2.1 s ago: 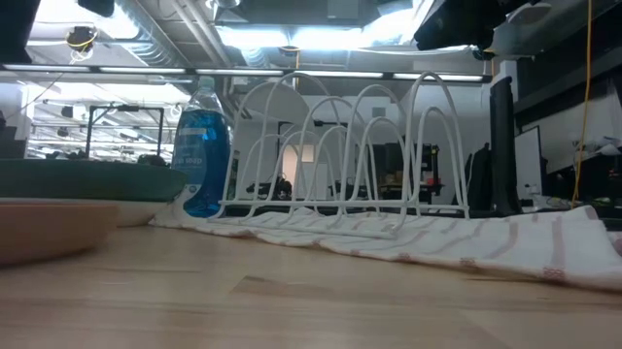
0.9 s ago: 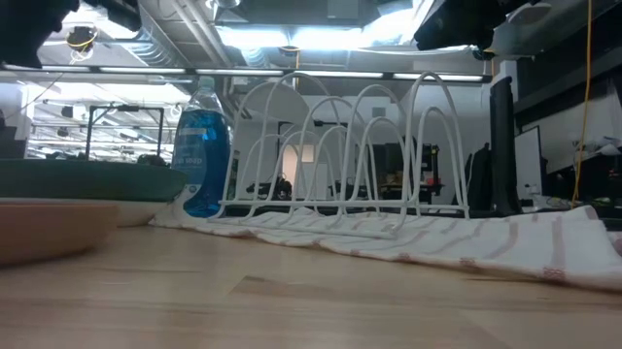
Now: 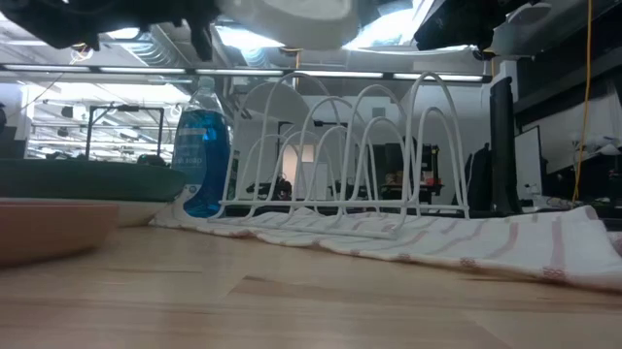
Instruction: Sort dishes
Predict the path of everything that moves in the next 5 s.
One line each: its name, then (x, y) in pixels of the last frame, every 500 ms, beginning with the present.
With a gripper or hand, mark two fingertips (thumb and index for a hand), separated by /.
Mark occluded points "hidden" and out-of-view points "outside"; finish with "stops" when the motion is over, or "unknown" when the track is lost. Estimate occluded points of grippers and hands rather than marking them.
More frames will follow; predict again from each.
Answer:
glossy white plate: (290, 12) (296, 40) (294, 68) (300, 116) (299, 145) (306, 145) stops
robot's left gripper: outside (275, 19)/(276, 15) (275, 49)/(276, 46) (281, 98)/(282, 96) (282, 133)/(283, 132) (282, 131)/(287, 124) (283, 108)/(287, 98) (276, 63)/(279, 51) (206, 70)/(203, 54) (136, 127)/(139, 110) (120, 160)/(122, 146)

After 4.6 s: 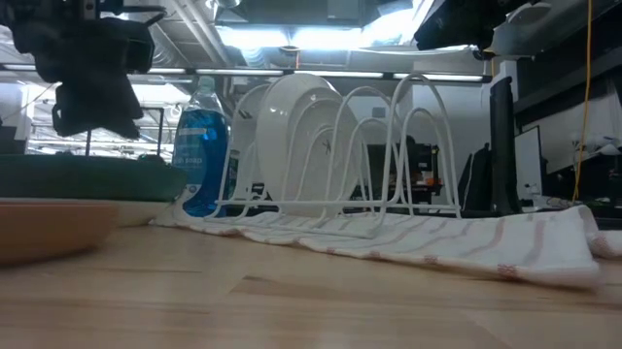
green plate: (76, 178) (76, 179) (76, 180) (80, 181) (86, 181) (92, 181) (87, 184) (81, 187) (79, 187) (81, 185) (88, 187)
large cream plate: (66, 213) (66, 213) (66, 213) (67, 213) (70, 213) (72, 213) (73, 213) (73, 213) (74, 213) (75, 213) (80, 214)
robot's left gripper: (134, 130)/(136, 114) (118, 163)/(121, 149) (105, 172)/(108, 160) (104, 178)/(104, 177) (105, 164)/(105, 163) (99, 161)/(99, 161) (97, 166)/(94, 154) (81, 186)/(76, 173) (70, 208)/(64, 200) (71, 214)/(65, 209) (77, 208)/(75, 206)

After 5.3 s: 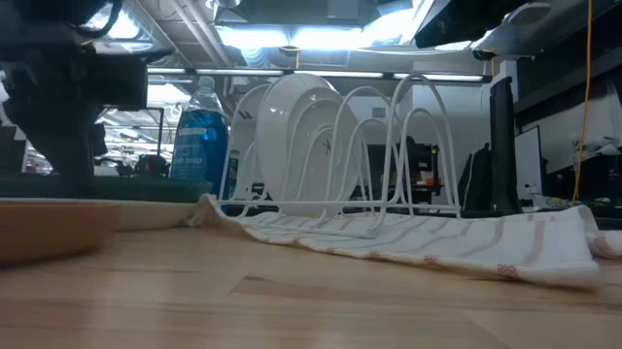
green plate: (95, 190) (98, 182) (101, 175) (100, 171) (101, 169) (101, 167) (101, 165) (104, 158) (104, 157) (116, 154) (129, 151)
robot's left gripper: (82, 187)/(82, 187) (72, 166)/(72, 166) (66, 141)/(66, 141) (56, 136)/(55, 136) (56, 128)/(56, 128) (56, 127)/(56, 127) (59, 120)/(59, 120) (67, 106)/(67, 106) (66, 106)/(66, 106) (65, 106)/(65, 106) (62, 116)/(32, 87)
robot's right gripper: (416, 40)/(417, 44) (416, 39)/(417, 43) (375, 7)/(369, 22) (279, 26)/(273, 33) (207, 86)/(201, 80) (188, 109)/(184, 99) (193, 147)/(190, 136) (189, 143)/(184, 130) (186, 140)/(183, 132) (181, 135)/(180, 134) (177, 130)/(177, 130)

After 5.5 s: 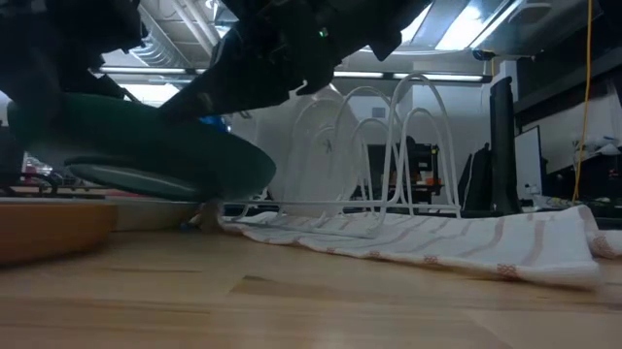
green plate: (141, 147) (140, 149) (138, 150) (136, 108) (128, 75) (166, 34) (225, 0) (238, 17) (256, 62) (267, 132) (270, 145)
robot's left gripper: (88, 138)/(56, 119) (72, 136)/(68, 134) (60, 130)/(59, 129) (57, 27)/(57, 26) outside outside outside outside outside (270, 65)/(270, 65) (275, 77)/(276, 71)
robot's right gripper: (164, 108)/(164, 108) (163, 108)/(163, 108) (145, 66)/(149, 70) outside/(150, 0) outside outside outside outside (358, 43)/(350, 58) (352, 61)/(344, 74) (349, 57)/(342, 71)

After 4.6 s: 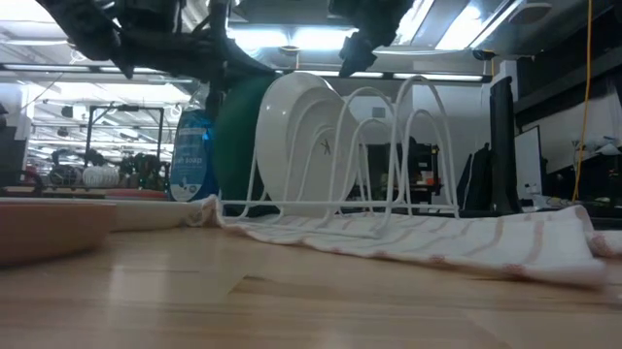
large cream plate: (87, 215) (87, 215) (87, 215) (87, 215) (87, 215) (87, 215) (87, 215) (100, 214) (111, 213) stops
robot's left gripper: (273, 76)/(273, 76) (275, 73)/(277, 63) (265, 35)/(265, 18) (202, 21)/outside (40, 116)/(18, 89) outside outside (3, 203)/outside (45, 209)/(18, 221) (46, 216)/(20, 229) (55, 217)/(51, 219)
robot's right gripper: (350, 60)/(342, 73) (348, 56)/(342, 71) (365, 6)/(358, 25) outside/(390, 1) outside/(367, 22) (328, 28)/(321, 57) (321, 27)/(315, 57) (319, 32)/(314, 59) stops

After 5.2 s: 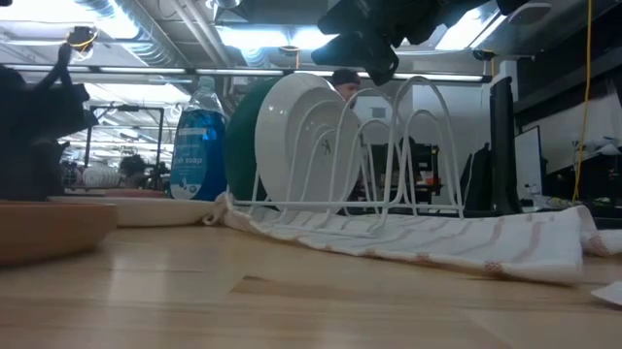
large cream plate: (114, 211) (104, 177) (102, 135) (107, 78) (142, 14) (210, 26) (279, 38) (300, 70) (309, 106) (319, 142) (340, 140)
human hand on the left: outside outside (414, 202)/(409, 209) (448, 203)/(444, 211) (475, 198)/(475, 206) (478, 200)/(478, 208) (480, 202)/(480, 211) (487, 202)/(487, 211) (495, 201)/(494, 209) (503, 201)/(502, 208) (544, 200)/(538, 208)
human hand on the right: outside outside outside outside (515, 201)/(519, 206) (516, 200)/(520, 206) (517, 199)/(522, 205) (522, 199)/(527, 205) (528, 200)/(533, 206) (534, 201)/(538, 207) (588, 206)/(595, 210)
robot's left gripper: (55, 217)/(52, 219) (55, 169)/(54, 169) (70, 76)/(70, 76) outside outside outside outside outside (325, 59)/(325, 59) (325, 73)/(328, 66) (327, 57)/(332, 39)
robot's right gripper: (319, 32)/(314, 59) (311, 14)/(306, 44) (311, 11)/(305, 41) outside/(310, 16) outside (420, 38)/(397, 57) (435, 53)/(407, 67) (433, 69)/(406, 79) (427, 62)/(400, 73) stops

